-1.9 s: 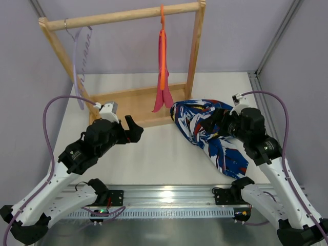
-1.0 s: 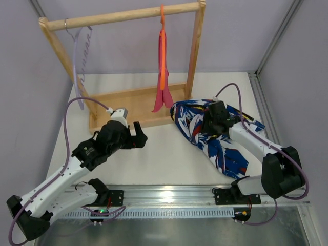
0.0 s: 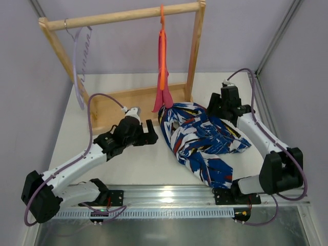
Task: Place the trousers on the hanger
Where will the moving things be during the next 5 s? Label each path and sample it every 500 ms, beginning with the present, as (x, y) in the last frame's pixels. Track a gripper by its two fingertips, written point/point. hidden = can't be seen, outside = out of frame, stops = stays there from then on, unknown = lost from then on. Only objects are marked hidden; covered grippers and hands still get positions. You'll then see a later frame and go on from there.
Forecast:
blue patterned trousers: (202, 140) (202, 140) (204, 140) (201, 133) (199, 132) (202, 141) (203, 146) (203, 148) (203, 148) (206, 141) (211, 132)
robot's left gripper: (141, 138)/(157, 136) (152, 131)/(168, 129) (168, 128)/(172, 127) (155, 119)/(155, 119) (126, 127)/(128, 127) (137, 135)/(151, 136) (128, 139)/(144, 138) (129, 138)/(145, 136) (129, 138)/(145, 135) (131, 139)/(145, 137) (135, 129)/(135, 129)
robot's right gripper: (207, 111)/(217, 114) (199, 109)/(209, 111) (205, 117)/(205, 117) (234, 92)/(234, 92) (266, 88)/(266, 88) (255, 101)/(255, 101) (238, 125)/(251, 133) (262, 116)/(273, 128) (261, 134)/(268, 145) (256, 137)/(259, 142) (262, 112)/(262, 113)

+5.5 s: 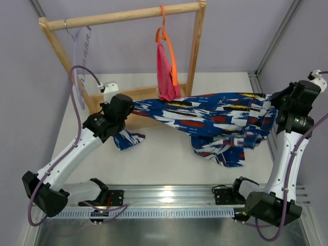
blue patterned trousers: (215, 122) (219, 138) (219, 142) (219, 142) (216, 129) (215, 127) (215, 135) (216, 138) (218, 137) stops
robot's left gripper: (114, 112)/(114, 112) (132, 143)/(137, 142) (123, 142)/(138, 137) (132, 155)/(136, 154) (118, 104)/(119, 104) (113, 128)/(114, 128) (115, 138)/(131, 134) (109, 151)/(124, 144) (116, 136)/(116, 136) (109, 129)/(123, 120) (116, 145)/(120, 128)
robot's right gripper: (276, 96)/(277, 96) (271, 111)/(272, 111) (277, 112)/(277, 113) (276, 112)/(276, 112) (270, 99)/(271, 100) (280, 109)/(281, 110) (289, 113)/(290, 114) (289, 113)/(290, 113) (289, 111)/(290, 111) (295, 107)/(296, 107) (293, 108)/(294, 109)

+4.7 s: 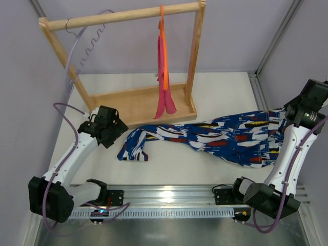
blue patterned trousers: (219, 138) (219, 138) (219, 138) (219, 138) (219, 138) (219, 138) (219, 138) (215, 134) (213, 129) (214, 126) (212, 129)
robot's left gripper: (113, 142)/(125, 130) (118, 151)/(120, 134) (125, 158)/(127, 143) (123, 160)/(126, 146) (118, 161)/(119, 145) (120, 167)/(121, 152) (123, 161)/(123, 158) (92, 122)/(92, 122) (66, 119)/(66, 119) (75, 107)/(75, 106) (77, 140)/(78, 128)
robot's right gripper: (294, 108)/(295, 109) (293, 108)/(294, 109) (293, 109)/(293, 109) (293, 108)/(293, 109) (292, 108)/(292, 109) (292, 108)/(292, 109) (292, 109)/(292, 109) (293, 102)/(293, 103) (296, 101)/(297, 102) (284, 99)/(285, 100) (281, 102)/(281, 103)

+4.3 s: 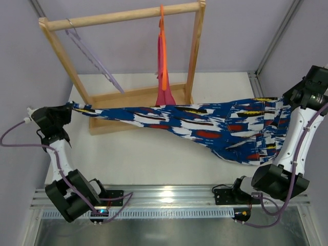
blue patterned trousers: (214, 125) (213, 128) (211, 131) (209, 135) stops
robot's left gripper: (70, 105)/(70, 105) (74, 129)/(75, 121) (80, 136)/(84, 124) (91, 122)/(100, 115) (94, 121)/(104, 116) (91, 123)/(100, 117) (90, 123)/(97, 118) (94, 130)/(97, 124) (102, 129)/(105, 122) (102, 129)/(106, 120) (106, 127)/(110, 117)
robot's right gripper: (289, 98)/(289, 99) (281, 102)/(282, 103) (275, 103)/(276, 104) (271, 103)/(271, 103) stops

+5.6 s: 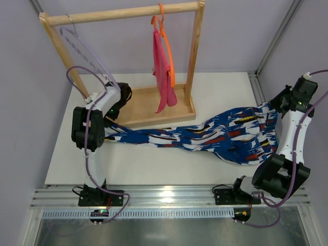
blue patterned trousers: (209, 135) (209, 135) (209, 135) (207, 136) (195, 137) (188, 134) (184, 130) (183, 130) (182, 133) stops
robot's left gripper: (106, 127)/(109, 117) (106, 127)/(109, 120) (105, 126)/(105, 126) (100, 131)/(100, 131) (74, 139)/(74, 139) (70, 132)/(70, 132) (70, 123)/(70, 123) (70, 125)/(71, 121) (66, 124)/(71, 113) (117, 125)/(133, 117) (129, 137)/(146, 132)
robot's right gripper: (271, 103)/(271, 103) (270, 102)/(271, 103) (270, 102)/(271, 103) (272, 105)/(273, 105) (275, 108)/(275, 109) (270, 104)/(271, 104) (257, 98)/(257, 99) (252, 95)/(255, 97) (246, 90)/(256, 96) (212, 120)/(224, 121) (204, 149)/(214, 152)

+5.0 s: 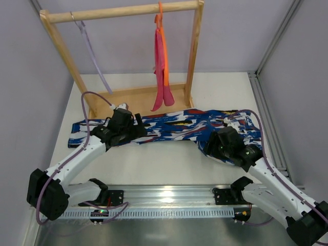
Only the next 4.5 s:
blue patterned trousers: (182, 133) (182, 133) (182, 133) (182, 133) (181, 134) (177, 136) (177, 136) (177, 136) (177, 136) (175, 139)
robot's left gripper: (130, 137)/(146, 132) (132, 142)/(146, 137) (139, 141)/(140, 141) (141, 141)/(141, 141) (140, 143)/(140, 143) (139, 141)/(141, 140) (160, 142)/(170, 142) (178, 147)/(190, 149) (181, 147)/(189, 148) (179, 149)/(179, 149)
robot's right gripper: (204, 150)/(215, 153) (205, 148)/(216, 151) (196, 148)/(208, 148) (197, 148)/(209, 147) (204, 146)/(204, 146) (202, 146)/(202, 146) (203, 147)/(203, 147) (204, 150)/(204, 150) (205, 150)/(205, 150) (201, 145)/(209, 146)

